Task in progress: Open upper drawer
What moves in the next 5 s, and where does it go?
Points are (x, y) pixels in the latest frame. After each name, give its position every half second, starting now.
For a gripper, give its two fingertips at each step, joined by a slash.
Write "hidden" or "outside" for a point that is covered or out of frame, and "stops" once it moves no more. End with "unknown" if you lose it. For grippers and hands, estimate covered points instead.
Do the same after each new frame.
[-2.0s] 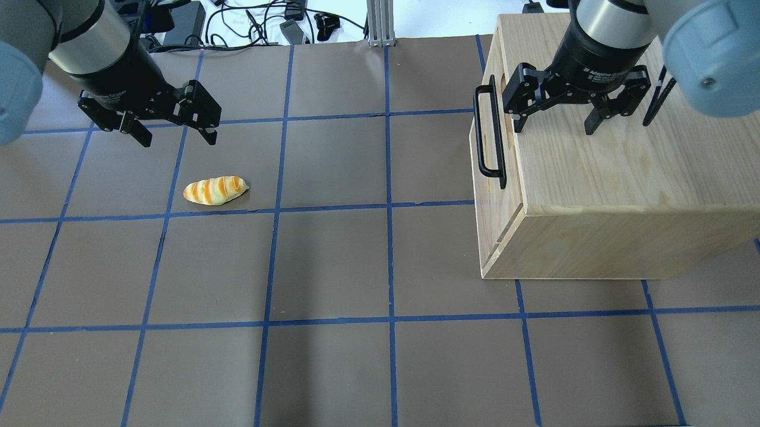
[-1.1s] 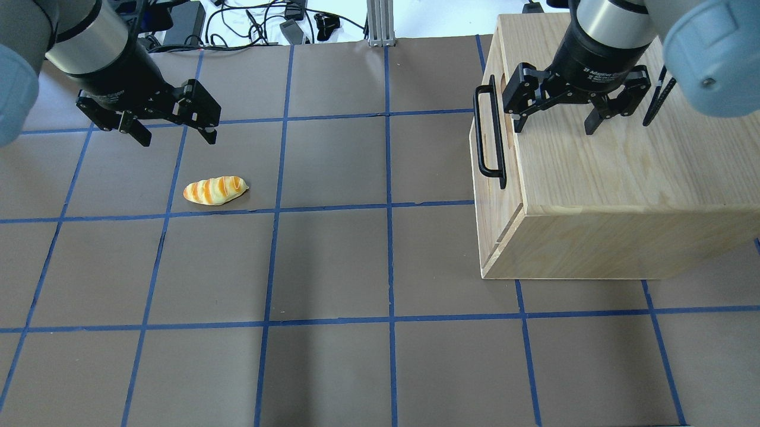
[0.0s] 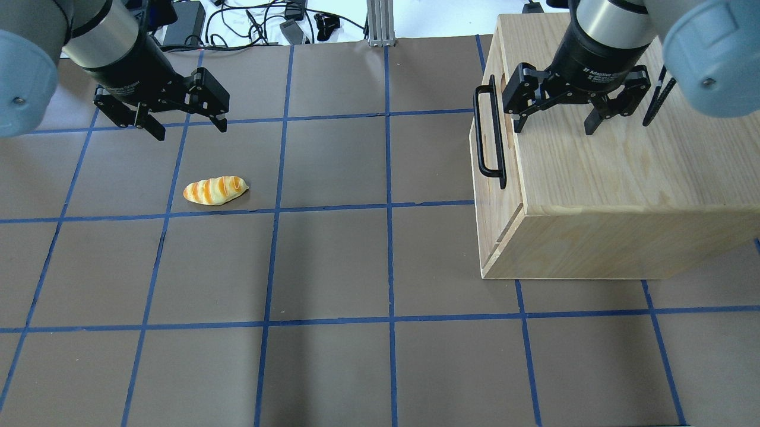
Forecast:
robot's left gripper: (165, 135)/(222, 128) (206, 127)/(262, 118) (271, 132)/(324, 122) (315, 137)/(368, 127) (358, 142)/(409, 129) (390, 149)/(440, 134) (412, 145)/(462, 128) (428, 147)/(478, 127) (434, 150)/(484, 129) (437, 154)/(486, 132) (436, 157)/(485, 134)

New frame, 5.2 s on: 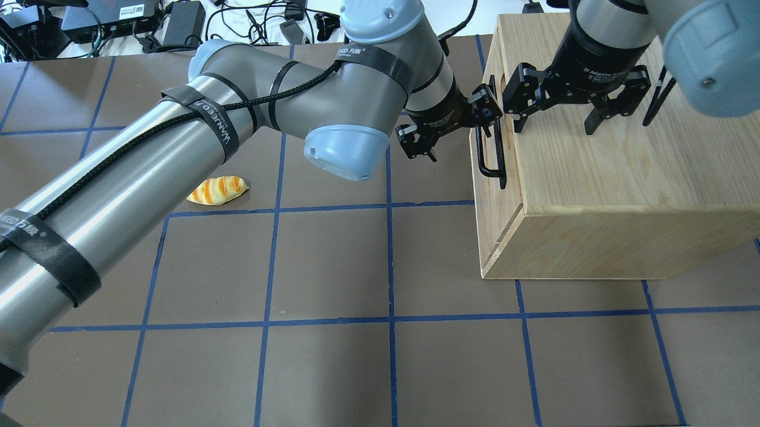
wooden upper drawer with black handle: (568, 135) (568, 135) (564, 135) (560, 135) (556, 135) (551, 135) (541, 136) (530, 136) (521, 136) stops
robot's left gripper: (436, 157)/(485, 135) (435, 157)/(483, 135) (432, 151)/(481, 130) (428, 148)/(477, 127) (421, 143)/(470, 123) (414, 138)/(464, 119) (407, 135)/(457, 117) (390, 130)/(440, 112) (371, 122)/(420, 105) (360, 118)/(409, 101) (370, 123)/(419, 103)

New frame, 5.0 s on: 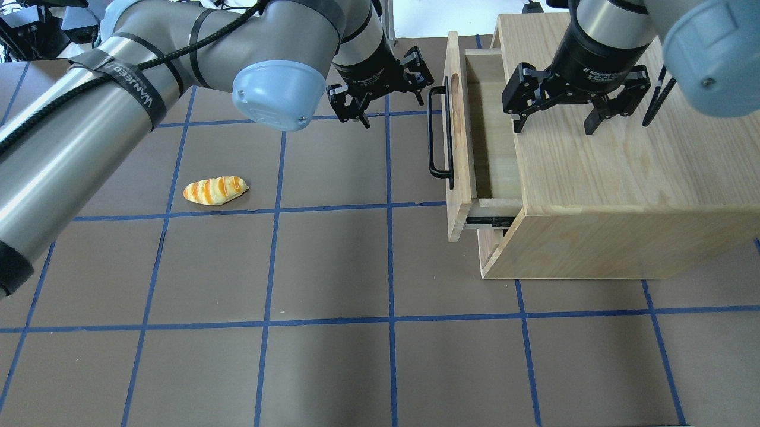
wooden upper drawer with black handle: (518, 136) (518, 136) (517, 136) (514, 136) (513, 136) (511, 136) (500, 136) (486, 136) (475, 136) (467, 136) (464, 136)
robot's left gripper: (371, 124)/(420, 103) (381, 130)/(429, 110) (381, 134)/(429, 114) (381, 130)/(429, 109) (383, 132)/(431, 110) (379, 131)/(427, 111) (369, 126)/(417, 107) (354, 121)/(402, 103) (347, 120)/(394, 102) (337, 117)/(385, 100) (335, 117)/(383, 100)

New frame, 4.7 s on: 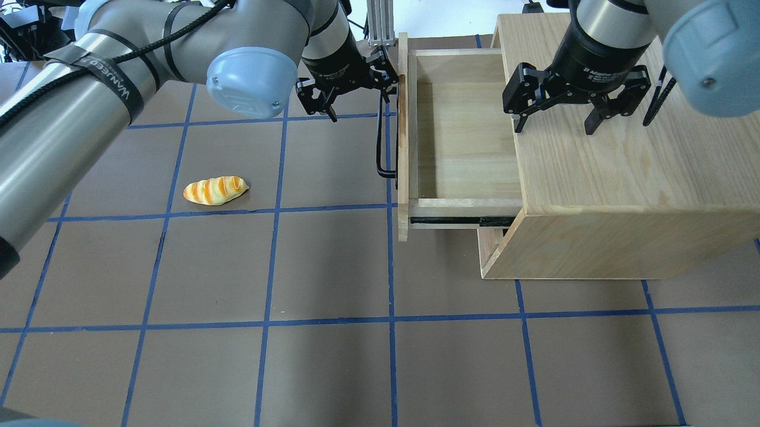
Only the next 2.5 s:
robot's left gripper: (337, 117)/(384, 99) (334, 118)/(381, 100) (327, 116)/(375, 98) (317, 108)/(368, 88) (259, 84)/(315, 69) (179, 93)/(238, 91)

